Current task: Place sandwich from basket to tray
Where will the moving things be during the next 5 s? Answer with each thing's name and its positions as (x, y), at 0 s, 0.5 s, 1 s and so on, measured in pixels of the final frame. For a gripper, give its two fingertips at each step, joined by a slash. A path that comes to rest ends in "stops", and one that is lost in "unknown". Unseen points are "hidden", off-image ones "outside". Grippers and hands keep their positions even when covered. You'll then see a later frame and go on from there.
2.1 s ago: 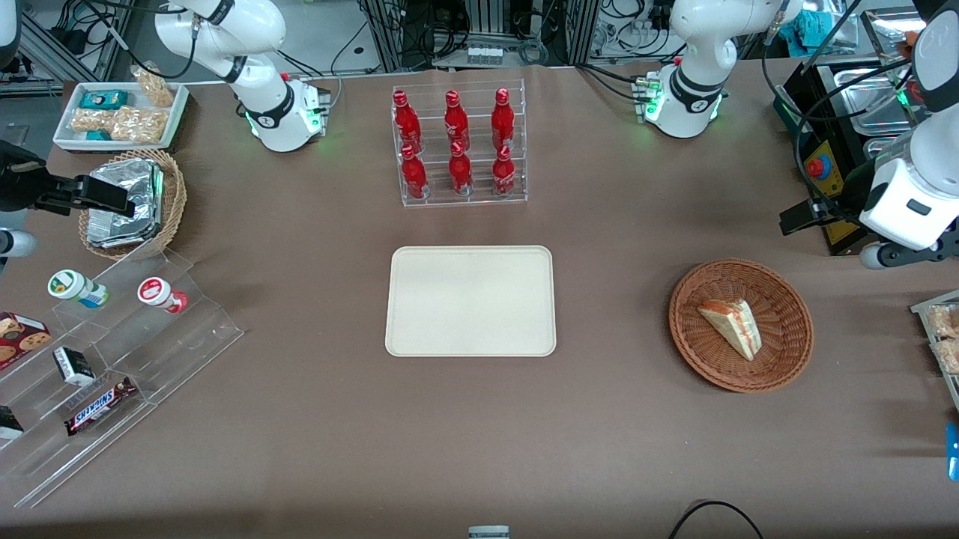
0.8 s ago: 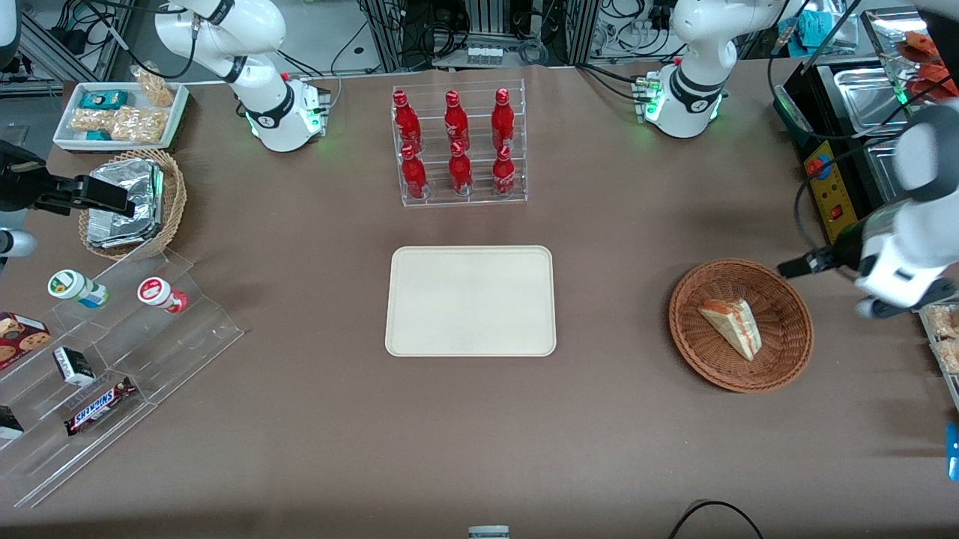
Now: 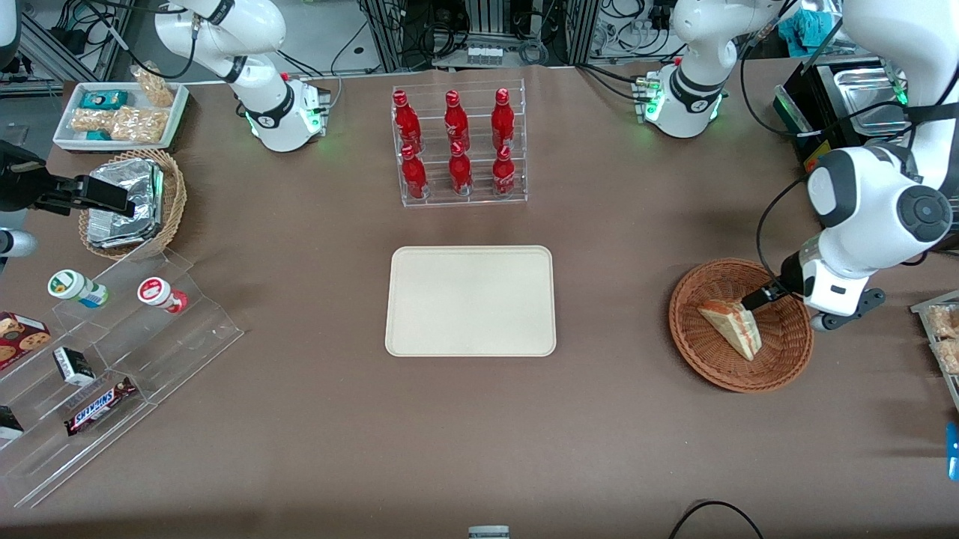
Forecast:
triangular sandwich: (733, 326) (733, 326) (733, 326) (732, 328) (708, 317) (668, 295) (627, 274) (544, 283) (504, 288) (485, 297) (483, 303)
gripper: (746, 305)/(781, 286) (725, 317)/(758, 297) (719, 325)/(751, 306) (725, 323)/(739, 314) (730, 322)/(736, 319) (729, 282)/(738, 280) (623, 248)/(634, 247) (538, 257)/(549, 257) (484, 263)/(496, 262) (476, 270)/(488, 269) (476, 285)/(489, 285)

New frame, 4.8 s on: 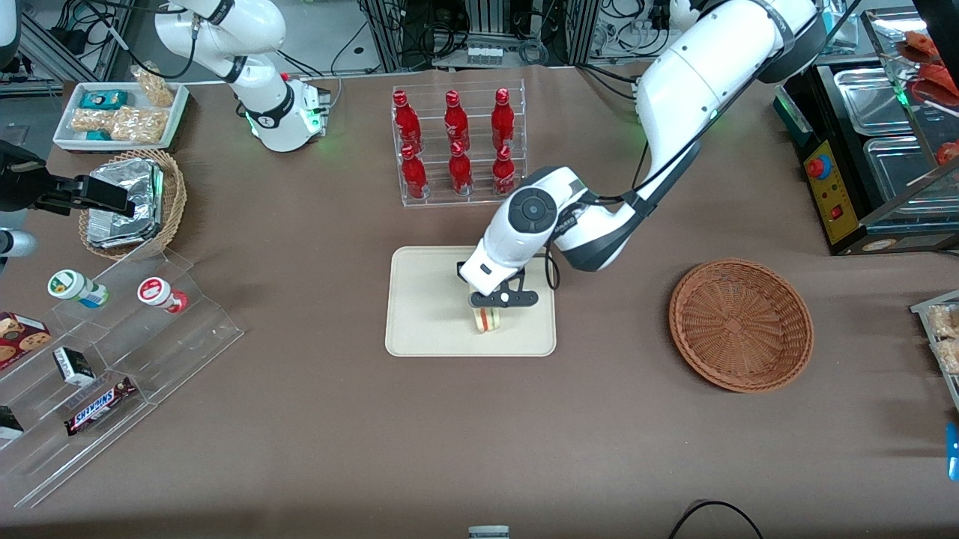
gripper: (475, 283)/(488, 283) (473, 282)/(487, 282) (461, 275)/(487, 276) (450, 269)/(489, 269) (458, 276)/(498, 275) (515, 278)/(558, 270) (604, 241)/(654, 227) (738, 195)/(798, 183) (771, 194)/(833, 177) (796, 197)/(857, 176) (794, 188)/(850, 165)

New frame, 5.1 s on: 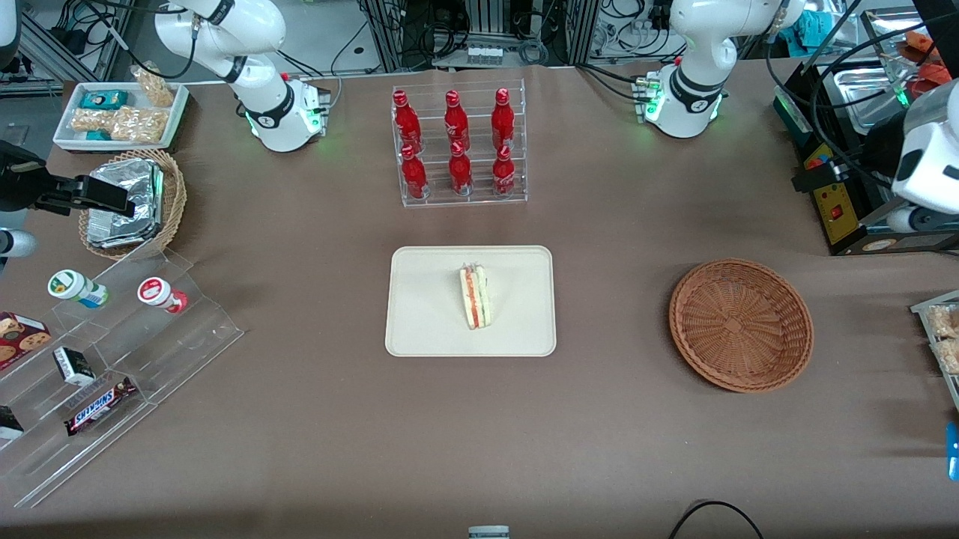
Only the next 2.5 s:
gripper: (797, 184)/(853, 162) (796, 199)/(851, 179) (768, 220)/(823, 204) (758, 229)/(812, 215) (745, 217)/(801, 204) (748, 216)/(803, 202)

